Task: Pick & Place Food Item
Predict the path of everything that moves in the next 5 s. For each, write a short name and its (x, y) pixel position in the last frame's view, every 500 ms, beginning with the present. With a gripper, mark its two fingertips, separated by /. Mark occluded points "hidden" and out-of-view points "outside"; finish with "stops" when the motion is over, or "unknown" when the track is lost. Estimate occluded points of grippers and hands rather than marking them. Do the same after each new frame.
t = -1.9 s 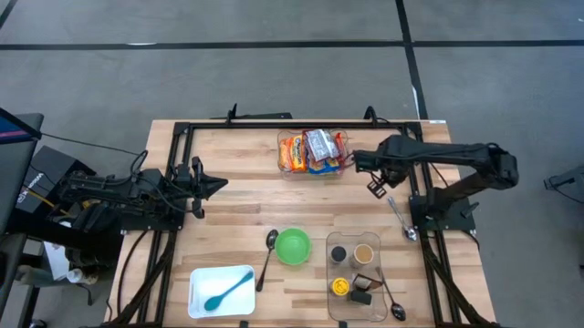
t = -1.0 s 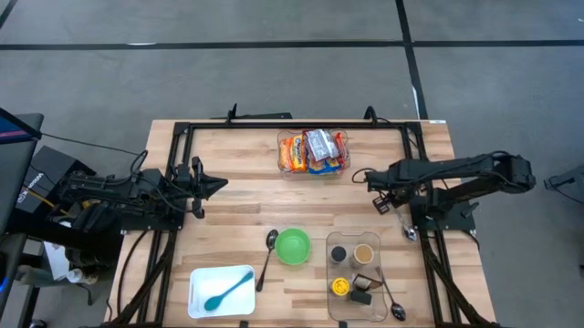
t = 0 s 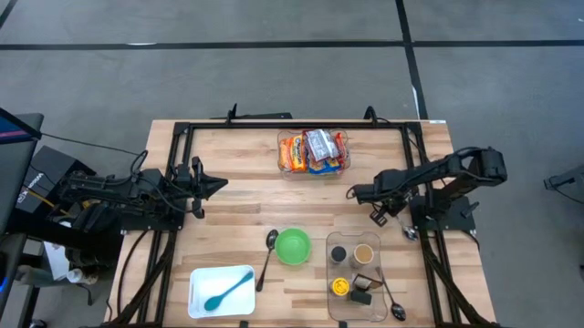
small silver spoon: (402, 220) (400, 223) (400, 223) (400, 223) (400, 223) (400, 224) (400, 224) (400, 225) (398, 224) (390, 217) (362, 203)
robot's right gripper: (396, 211)/(396, 211) (388, 211)/(388, 211) (398, 216)/(398, 216) (393, 221)/(393, 220) (390, 222)/(393, 217) (393, 226)/(396, 222) (392, 226)/(395, 222) (392, 225)/(393, 223) (393, 223)/(393, 223) (386, 217)/(386, 217) (359, 203)/(359, 203)

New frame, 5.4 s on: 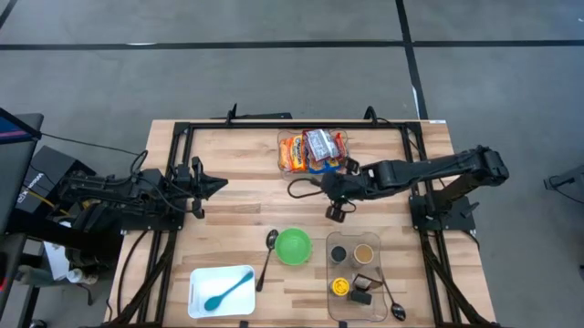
small silver spoon: (336, 190) (317, 190) (304, 191) (299, 196) (294, 203) (283, 206) (275, 202) stops
robot's left gripper: (229, 181)/(229, 181) (229, 181)/(229, 182) (229, 181)/(229, 182) (229, 181)/(229, 181) (230, 181)/(230, 181) (244, 185)/(244, 185) (253, 189)/(253, 190) (261, 189)/(262, 197) (273, 189)/(274, 200) (278, 191)/(279, 203) (278, 193)/(279, 200)
robot's right gripper: (327, 189)/(327, 189) (302, 186)/(302, 186) (296, 188)/(296, 187) (294, 190)/(294, 190) (290, 202)/(290, 201) (281, 204)/(281, 204) (273, 198)/(273, 198) (273, 200)/(273, 199) stops

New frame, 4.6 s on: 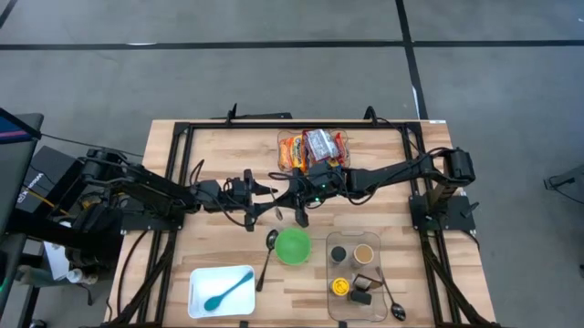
robot's right gripper: (274, 203)/(274, 202) (274, 203)/(274, 202) (274, 203)/(274, 202) (274, 203)/(274, 202) (274, 203)/(274, 202) (274, 203)/(274, 202) (274, 204)/(274, 202) (276, 208)/(276, 199) (290, 211)/(290, 201) (294, 209)/(294, 204) (294, 207)/(294, 207)

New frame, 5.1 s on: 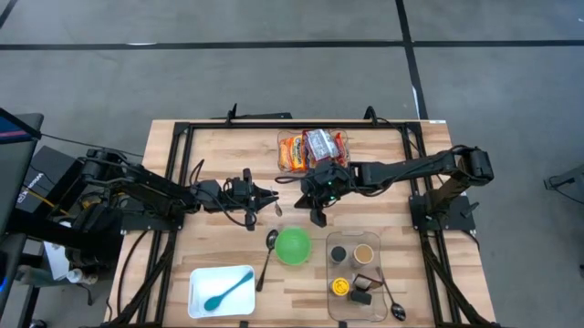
small silver spoon: (276, 203) (266, 209) (241, 234) (219, 261) (214, 287) (219, 286) stops
robot's left gripper: (278, 195)/(279, 197) (269, 199)/(268, 202) (232, 218)/(231, 221) (229, 250)/(228, 252) (232, 278)/(231, 280) (234, 280)/(234, 282) (231, 284)/(232, 286) (231, 283)/(232, 287) (232, 285)/(232, 288) (237, 274)/(236, 277) (245, 206)/(245, 210)

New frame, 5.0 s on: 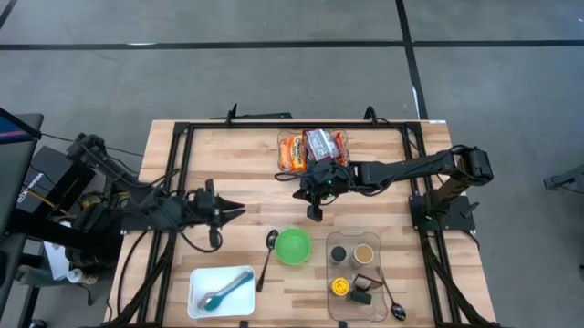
long dark metal spoon: (267, 258) (267, 258) (267, 258) (267, 258) (267, 258) (267, 258) (267, 258) (267, 258) (267, 259) (268, 253) (268, 245)
robot's left gripper: (245, 206)/(245, 210) (262, 217)/(263, 220) (265, 226)/(266, 230) (266, 228)/(267, 233) (268, 229)/(269, 234) (269, 233)/(270, 238) (271, 235)/(272, 240) (273, 235)/(273, 240) (273, 238)/(273, 238) (274, 235)/(274, 235) (274, 225)/(274, 225)

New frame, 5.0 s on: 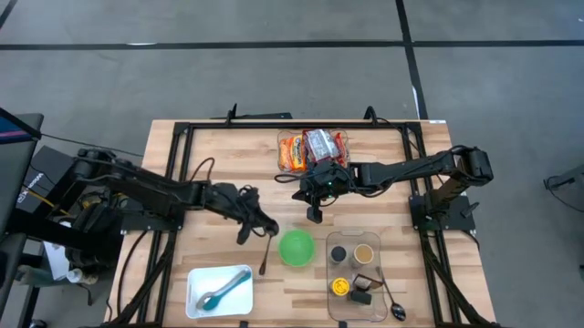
long dark metal spoon: (268, 245) (251, 259) (234, 272) (220, 284) (214, 290) (217, 288) (218, 287) (222, 289) stops
robot's left gripper: (274, 225)/(274, 225) (268, 224)/(268, 224) (244, 246)/(244, 246) (236, 258)/(236, 258) (231, 269)/(231, 270) (236, 269)/(236, 269) (234, 272)/(233, 273) (234, 272)/(233, 274) (238, 270)/(235, 274) (273, 213)/(272, 216) (269, 158)/(270, 160)

